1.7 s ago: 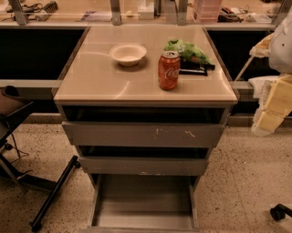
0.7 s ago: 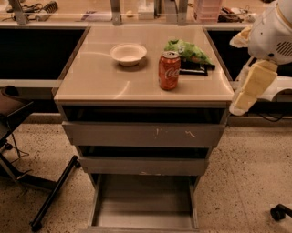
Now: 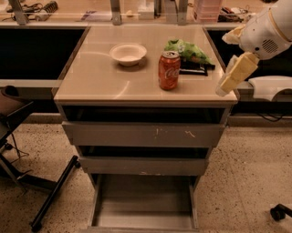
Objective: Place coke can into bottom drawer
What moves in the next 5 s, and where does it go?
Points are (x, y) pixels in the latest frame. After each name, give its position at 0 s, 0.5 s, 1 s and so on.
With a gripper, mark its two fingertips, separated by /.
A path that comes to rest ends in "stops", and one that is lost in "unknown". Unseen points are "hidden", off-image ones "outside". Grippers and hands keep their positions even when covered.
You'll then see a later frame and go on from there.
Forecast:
red coke can: (169, 71) (169, 71) (169, 71) (169, 71) (169, 71) (169, 71) (168, 72) (167, 73) (174, 70) (184, 71) (197, 80)
robot gripper with yellow fingers: (219, 93)/(224, 39) (216, 93)/(223, 44) (204, 91)/(209, 48) (188, 88)/(190, 50) (172, 83)/(173, 48) (170, 82)/(171, 50) (167, 77)/(169, 56) (165, 74)/(167, 61) (170, 73)/(174, 57) (179, 75)/(183, 56) (189, 86)/(193, 64)

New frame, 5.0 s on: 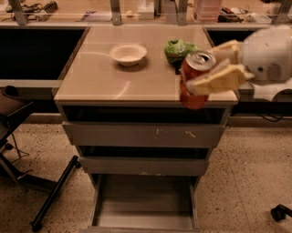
red coke can: (197, 80) (206, 94) (203, 119) (195, 150) (189, 169) (187, 177) (189, 176) (188, 185) (185, 192) (182, 197) (177, 205)
robot gripper with yellow fingers: (189, 86)/(193, 64) (199, 101)/(203, 78) (196, 127)/(201, 105) (189, 158)/(194, 139) (183, 175)/(191, 159) (181, 181)/(191, 167) (182, 179)/(193, 167) (182, 186)/(193, 176) (178, 191)/(189, 183) (175, 195)/(186, 190) (170, 203)/(181, 198)

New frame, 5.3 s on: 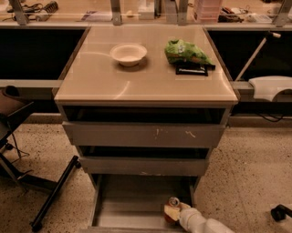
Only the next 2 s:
red coke can: (172, 210) (166, 214) (166, 212) (169, 207) (172, 203)
robot gripper with yellow fingers: (166, 208)/(177, 203) (160, 210)/(172, 207) (157, 211)/(173, 208) (156, 212)/(178, 208) (154, 213)/(183, 208)

